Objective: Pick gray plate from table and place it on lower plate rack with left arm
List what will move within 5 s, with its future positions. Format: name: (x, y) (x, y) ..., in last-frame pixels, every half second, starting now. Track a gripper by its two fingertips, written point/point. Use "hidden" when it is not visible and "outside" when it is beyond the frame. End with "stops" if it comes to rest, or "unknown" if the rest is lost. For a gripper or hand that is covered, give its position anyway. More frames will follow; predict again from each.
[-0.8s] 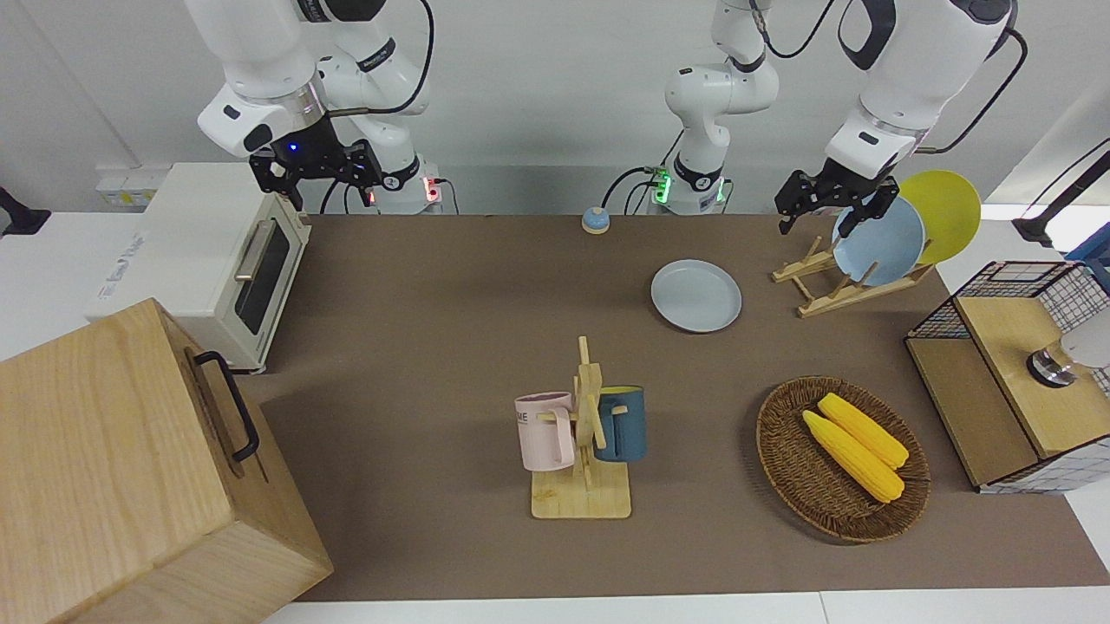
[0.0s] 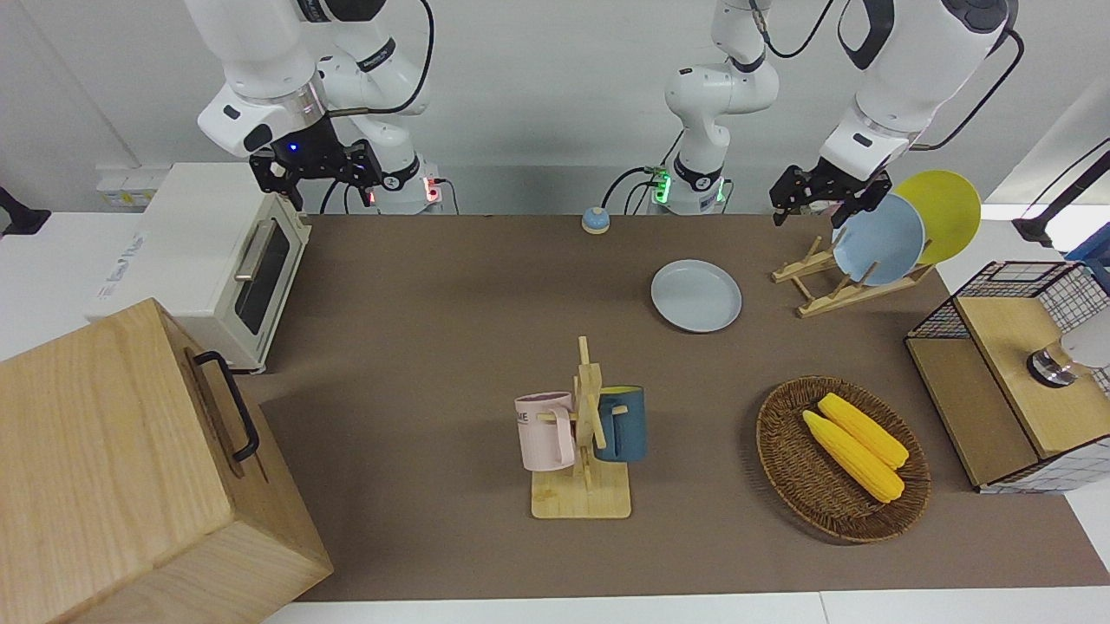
gray plate: (696, 295) (696, 295) (696, 295) (696, 295) (696, 295) (696, 295) (696, 295) (694, 296) (705, 283) (718, 267) (732, 250)
right gripper: (777, 225)/(836, 227) (766, 233)/(822, 234) (755, 241)/(808, 242) (746, 251)/(797, 251) (729, 272)/(776, 272) (714, 291)/(756, 290) (714, 294)/(752, 293) (726, 295)/(737, 294) (743, 280)/(748, 280) (760, 261)/(766, 261) (778, 242)/(783, 242)

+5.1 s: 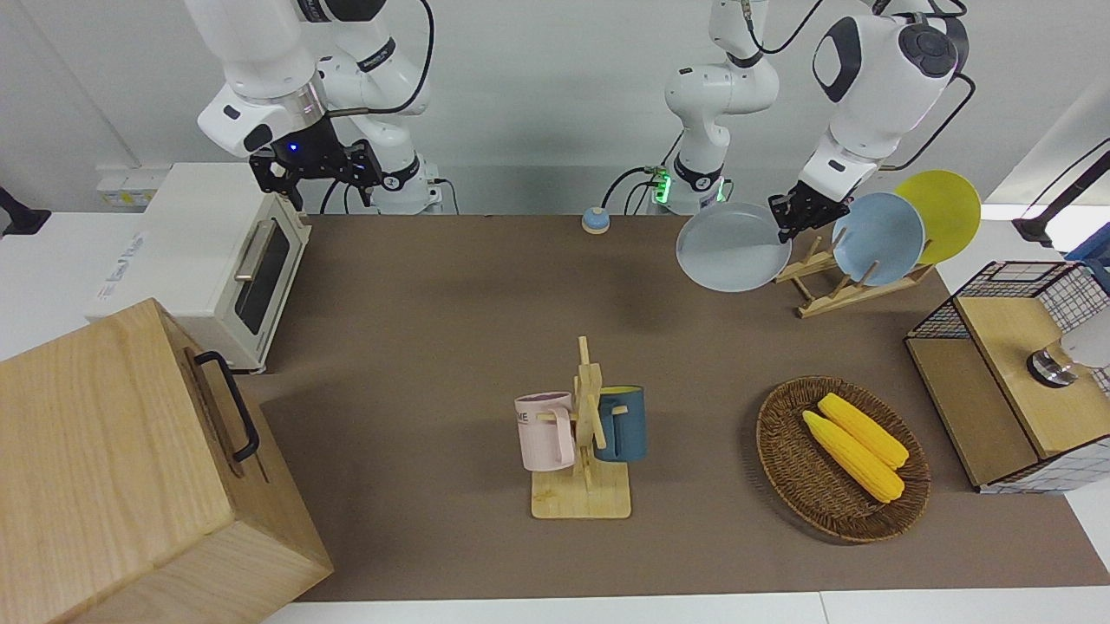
gray plate: (734, 248) (773, 245) (812, 242) (843, 240) (843, 242) (843, 244) (830, 264) stops
right gripper: (780, 239)/(786, 239) (815, 230)/(820, 230) (850, 221)/(855, 221) (877, 214)/(882, 214) (872, 215)/(878, 215) (868, 216)/(873, 216) (854, 235)/(859, 233) (845, 242)/(867, 231) (838, 241)/(869, 229) (833, 241)/(866, 229) (784, 250)/(848, 234)

